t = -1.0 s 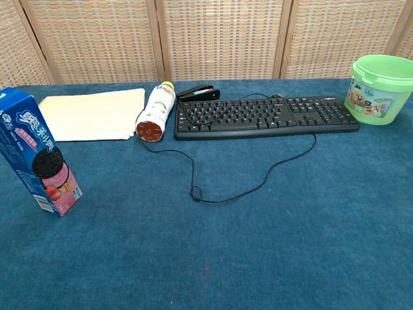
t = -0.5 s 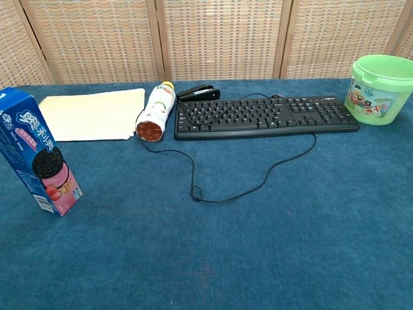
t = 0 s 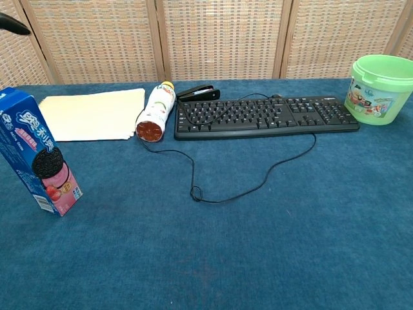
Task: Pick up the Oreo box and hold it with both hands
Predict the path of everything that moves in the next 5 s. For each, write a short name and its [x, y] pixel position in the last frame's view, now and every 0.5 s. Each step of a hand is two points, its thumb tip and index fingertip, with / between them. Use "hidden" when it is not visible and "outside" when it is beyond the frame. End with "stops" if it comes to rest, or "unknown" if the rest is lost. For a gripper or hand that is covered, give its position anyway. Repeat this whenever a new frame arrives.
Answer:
blue Oreo box: [35, 153] [35, 153] [36, 150] [53, 121] [150, 75] [226, 41] [263, 37] [282, 32] [290, 26] [294, 31] [307, 29]
left robot hand: [0, 110]/[30, 32] [2, 143]/[55, 71] [13, 149]/[33, 115] [29, 116]/[38, 86] [118, 65]/[112, 41] [188, 31]/[173, 22] [223, 28]/[206, 23] [240, 25]/[221, 21] [249, 18]/[229, 16] [248, 22]/[226, 17] [217, 10]/[187, 8]
right robot hand: outside outside outside outside outside outside outside [351, 66]/[308, 14] [331, 73]/[310, 18] [321, 79]/[311, 31] [330, 77]/[323, 32]

